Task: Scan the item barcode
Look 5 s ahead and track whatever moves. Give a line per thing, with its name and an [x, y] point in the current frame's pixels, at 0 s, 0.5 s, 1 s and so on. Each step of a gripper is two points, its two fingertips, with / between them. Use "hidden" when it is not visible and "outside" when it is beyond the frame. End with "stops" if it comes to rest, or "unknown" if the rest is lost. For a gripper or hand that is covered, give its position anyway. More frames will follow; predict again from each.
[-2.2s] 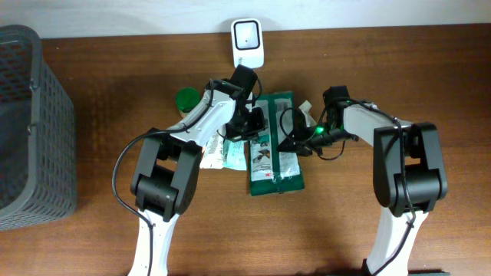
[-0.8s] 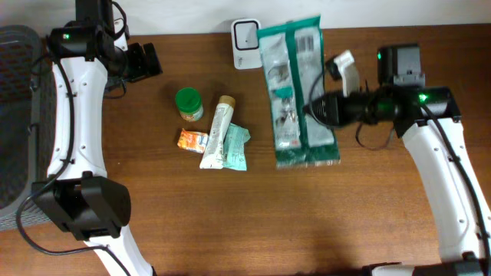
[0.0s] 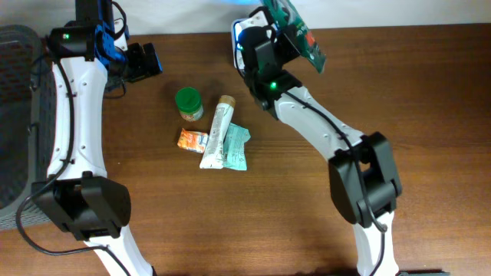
large green and white flat package: [292, 29] [276, 40] [288, 41] hidden [399, 104] [396, 118] [394, 128] stops
small mint-green pouch: [236, 146] [236, 146] [236, 146] [236, 146] [236, 146] [236, 146] [240, 145] [252, 143] [264, 140] [267, 138] [269, 136]
robot's right gripper: [290, 28]/[290, 28] [284, 45]/[284, 45] [297, 42]/[297, 42] [328, 32]/[329, 32] [399, 103]/[399, 103] [407, 106]/[429, 127] [259, 108]/[283, 97] [231, 134]/[245, 125] [267, 127]/[267, 127] [270, 126]/[291, 131] [275, 129]/[290, 128]

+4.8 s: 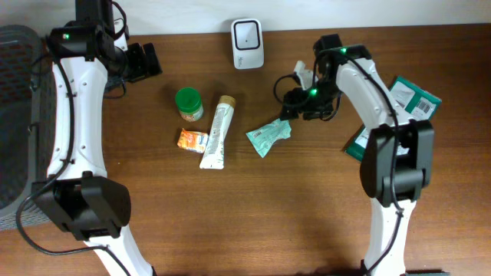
small mint-green pouch: [269, 136] [273, 127] [282, 108] [295, 89] [249, 27] [245, 12] [248, 17] [248, 16] hidden hidden [383, 135]
robot's right gripper: [280, 119]/[300, 118] [272, 136]/[279, 136] [294, 106]/[294, 106] [308, 86]/[308, 86] [263, 12]/[263, 12] [258, 15]/[258, 15] [254, 15]/[254, 15] [257, 16]/[257, 16] [318, 73]/[318, 73] [393, 126]/[394, 127] [371, 107]/[395, 121]

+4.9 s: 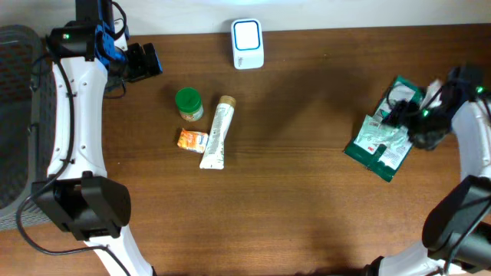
white tube with gold cap: [218, 133] [218, 133] [218, 133] [229, 137] [271, 109] [285, 56] [277, 36] [269, 38] [270, 44] [293, 74] [342, 127]
robot's right gripper: [382, 122]/[404, 137] [252, 105]/[279, 107] [210, 138]/[228, 140] [219, 142]/[219, 142] [263, 115]/[263, 115] [283, 91]/[283, 91] [273, 30]/[274, 30] [273, 43]/[274, 43] [270, 54]/[270, 53] [303, 81]/[303, 81] [339, 137]/[339, 137]

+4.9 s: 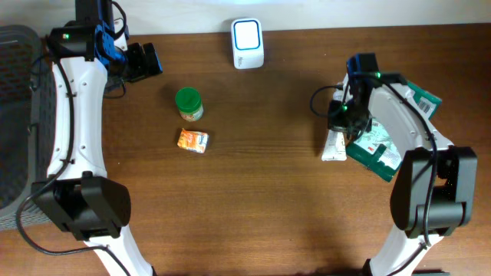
small mint-green pouch: [383, 135] [394, 133] stops
white tube with gold cap: [337, 123] [361, 140] stops
small orange packet: [193, 140] [193, 140] [193, 140] [193, 140] [193, 140] [205, 137] [256, 125] [261, 128] [259, 106] [281, 79] [286, 46]
robot's right gripper: [336, 129]/[336, 129] [352, 143]/[374, 151] [271, 96]/[291, 92] [199, 124]/[211, 114] [196, 139]/[205, 130] [204, 148]/[204, 147] [265, 131]/[270, 131] [261, 125]/[271, 126] [257, 128]/[257, 128] [272, 86]/[272, 86] [289, 80]/[289, 80]

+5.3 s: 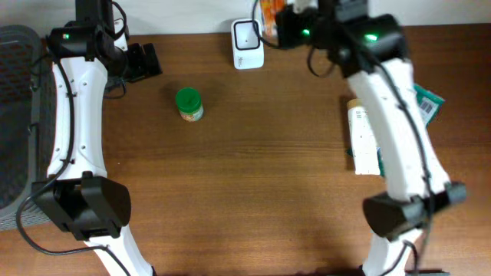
small orange packet: [272, 14] hidden hidden [288, 64] [322, 86] [363, 114] [380, 126] stops
jar with green lid: [189, 104] [189, 104] [189, 104] [189, 104] [189, 104] [189, 104] [189, 104] [189, 104] [189, 104] [194, 110] [215, 118]
robot's left gripper: [122, 81]/[158, 68] [122, 81]/[158, 68] [122, 81]/[158, 68] [122, 81]/[158, 68] [122, 81]/[158, 68] [122, 81]/[158, 68] [122, 81]/[158, 68] [64, 53]/[105, 35] [66, 59]/[108, 42] [67, 61]/[109, 43] [119, 78]/[156, 64]
robot's right gripper: [277, 18]/[278, 18] [251, 28]/[252, 27] [250, 39]/[250, 39] [275, 52]/[276, 52] [359, 116]/[359, 116] [356, 119]/[380, 129] [232, 84]/[264, 76] [179, 100]/[208, 82] [174, 112]/[199, 94] [180, 111]/[196, 98] [244, 126]/[262, 117]

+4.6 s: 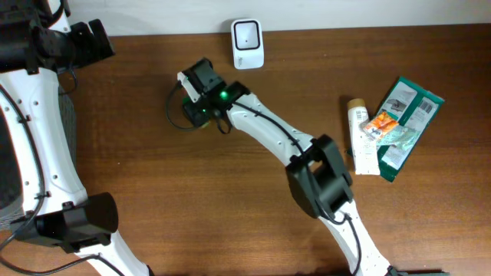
jar with green lid: [196, 111] [220, 119] [244, 128] [253, 126] [250, 128] [249, 129] [249, 128] [255, 132] [263, 114] [270, 90] [278, 65]
robot's left gripper: [67, 61]/[109, 44] [143, 84]/[179, 73] [155, 82]/[192, 74] [138, 78]/[177, 72] stops
robot's right gripper: [188, 114]/[203, 103] [244, 129]/[262, 121] [241, 132]/[267, 121] [251, 136]/[269, 129] [254, 141]/[249, 118] [237, 117]/[255, 88] [235, 119]/[266, 118] [243, 132]/[264, 125] [244, 141]/[268, 124] [251, 137]/[266, 128] [275, 62]/[283, 60]

